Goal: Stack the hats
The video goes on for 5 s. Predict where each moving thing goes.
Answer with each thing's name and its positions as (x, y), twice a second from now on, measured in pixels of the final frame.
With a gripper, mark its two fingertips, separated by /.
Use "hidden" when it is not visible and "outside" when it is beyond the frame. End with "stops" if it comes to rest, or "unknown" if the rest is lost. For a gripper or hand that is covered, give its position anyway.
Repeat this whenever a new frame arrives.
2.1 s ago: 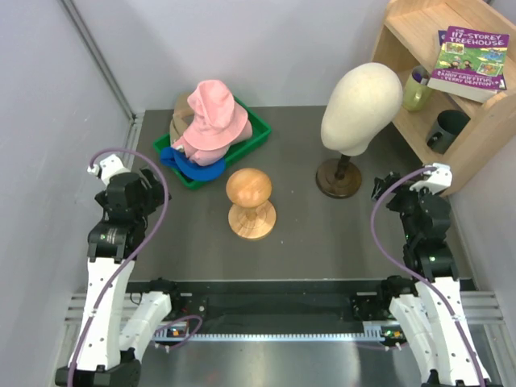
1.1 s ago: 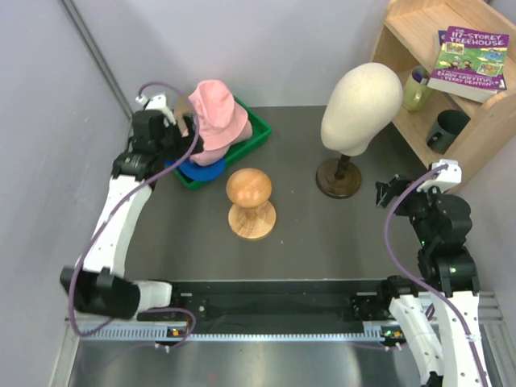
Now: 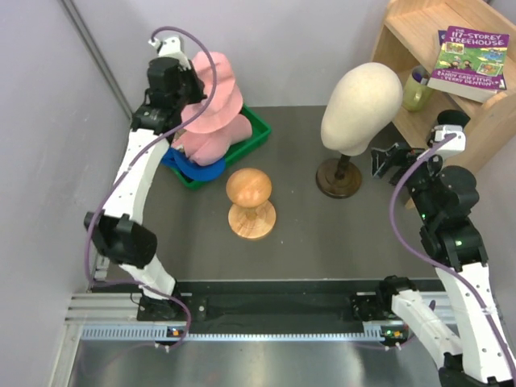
pink bucket hat: (211, 94) (229, 104) (248, 133) (251, 141) (260, 134) (303, 99) (366, 75) (375, 82) (363, 97) stops
robot's left gripper: (202, 84)/(202, 84) (219, 98)/(219, 98) (240, 124)/(240, 124) (242, 130)/(242, 130) (244, 128)/(244, 128) (274, 85)/(282, 88) (253, 87)/(279, 92) (224, 102)/(253, 107) (222, 113)/(251, 118) (224, 126)/(253, 130) (222, 130)/(250, 134)
robot's right gripper: (372, 149)/(401, 149) (306, 129)/(330, 117) (266, 133)/(291, 119) (261, 128)/(282, 118) (273, 122)/(273, 122) (320, 73)/(320, 73) (403, 35)/(403, 35) (408, 48)/(408, 48) (394, 76)/(397, 75) (389, 108)/(419, 111) (377, 135)/(393, 144)

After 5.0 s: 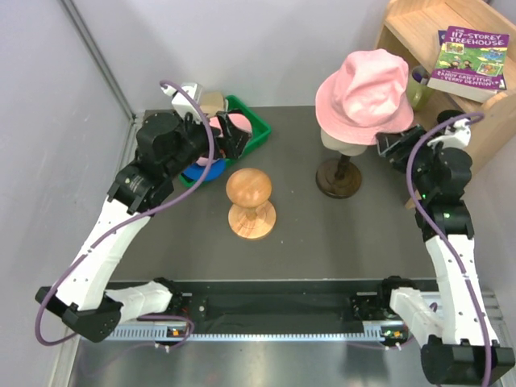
robot's left gripper: (221, 130)/(250, 134) (218, 133)/(247, 137) (217, 133)/(246, 137) (214, 137)/(244, 141) (213, 138)/(243, 143) (213, 139)/(243, 143) (213, 139)/(243, 144) (211, 142)/(241, 147) (189, 146)/(219, 142) (171, 160)/(199, 152) (172, 179)/(191, 170)
robot's right gripper: (379, 134)/(394, 143) (386, 125)/(394, 130) (388, 141)/(388, 141) (394, 136)/(399, 140) (389, 122)/(394, 128) (395, 121)/(395, 121) (398, 128)/(398, 128) (393, 133)/(398, 142) (396, 160)/(409, 173) (337, 198)/(353, 203) (326, 194)/(346, 197)

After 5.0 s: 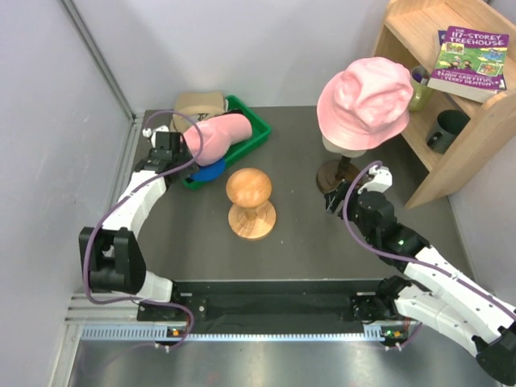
blue baseball cap: (193, 162) (186, 163) (173, 158) (162, 151) (175, 141) (222, 143) (228, 144) (226, 147) (259, 136) (250, 139) (255, 201)
robot's left gripper: (172, 179)/(191, 170) (176, 168)/(176, 168) (160, 161)/(160, 161) (136, 156)/(136, 156) (158, 142)/(158, 142) (202, 149)/(202, 149) (207, 150)/(207, 150) (207, 150)/(209, 150) (172, 141)/(204, 128) (156, 144)/(189, 132) (172, 163)/(202, 153)
robot's right gripper: (326, 194)/(346, 197) (326, 190)/(347, 193) (329, 190)/(350, 193) (332, 191)/(353, 193) (284, 178)/(305, 172) (215, 172)/(237, 152) (210, 189)/(227, 166) (220, 168)/(220, 168) (268, 140)/(268, 140) (274, 143)/(274, 143) (293, 199)/(293, 199)

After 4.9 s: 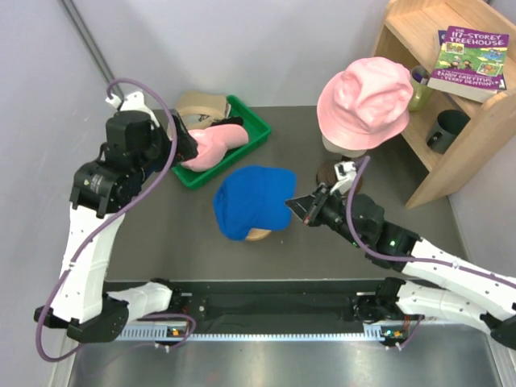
pink baseball cap: (209, 146) (209, 146) (209, 146) (209, 146) (209, 146) (209, 146) (209, 146) (208, 147) (202, 147) (194, 137) (221, 148)
robot's left gripper: (163, 155)/(195, 143) (195, 192)/(221, 183) (209, 196)/(231, 185) (210, 195)/(232, 184) (208, 192)/(231, 181) (196, 160)/(223, 151) (189, 155)/(214, 150) (203, 148)/(212, 147) (200, 144)/(200, 144) (189, 137)/(189, 137) (209, 152)/(209, 152)
robot's right gripper: (286, 201)/(286, 201) (294, 199)/(294, 199) (290, 202)/(302, 204) (300, 199)/(321, 201) (295, 195)/(316, 197) (299, 209)/(318, 212) (299, 205)/(320, 209) (291, 197)/(313, 200) (287, 183)/(310, 183) (276, 165)/(297, 157) (268, 161)/(285, 146)

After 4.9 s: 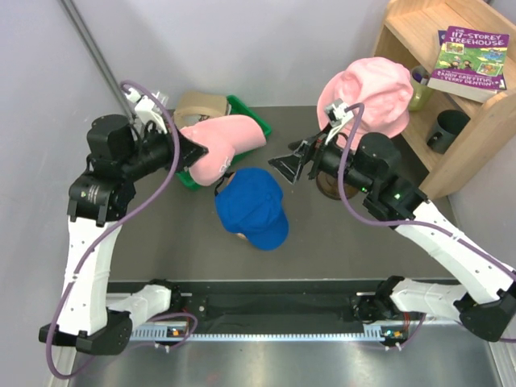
pink baseball cap: (220, 147) (224, 153) (228, 162) (234, 178) (240, 193) (250, 200) (261, 201) (266, 203) (262, 202) stops
robot's left gripper: (206, 149)/(206, 149) (212, 158)/(212, 158) (200, 155)/(214, 158) (129, 150)/(160, 135) (118, 154)/(149, 137) (116, 154)/(148, 137) (117, 156)/(150, 139) (122, 160)/(155, 144) (128, 159)/(161, 144) (136, 157)/(168, 143) (166, 150)/(195, 142)
robot's right gripper: (269, 159)/(287, 146) (263, 162)/(277, 143) (257, 160)/(257, 160) (267, 146)/(267, 146) (263, 186)/(263, 186) (289, 197)/(289, 197) (297, 202)/(297, 202) (302, 209)/(302, 209) (305, 207)/(308, 213) (310, 202)/(322, 212) (326, 190)/(342, 199)

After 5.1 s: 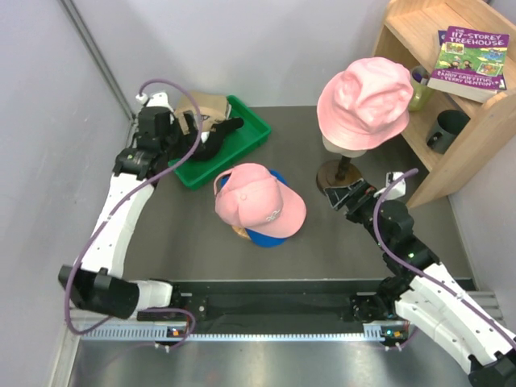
tan baseball cap: (198, 117) (198, 117) (197, 119) (196, 117) (195, 116) (186, 119) (194, 137) (194, 137) (195, 136) (194, 133) (199, 129)
white cap: (194, 135) (194, 135) (194, 135) (195, 134) (196, 134) (194, 143) (193, 156) stops
black cap: (210, 139) (210, 139) (210, 139) (210, 141) (210, 143) (208, 148) stops
robot's left gripper: (170, 148)/(199, 140) (190, 129)/(213, 126) (186, 123)/(205, 122) (195, 127)/(212, 127) (201, 130)/(202, 130) (189, 108)/(190, 108) (201, 144)/(205, 144) (193, 122)/(213, 121) (211, 132)/(227, 132) (214, 131)/(215, 131) (205, 107)/(206, 107)
robot's right gripper: (327, 188)/(344, 197) (331, 171)/(350, 181) (332, 162)/(350, 174) (331, 162)/(349, 174) (332, 162)/(349, 174) (334, 160)/(351, 171) (336, 167)/(353, 177) stops

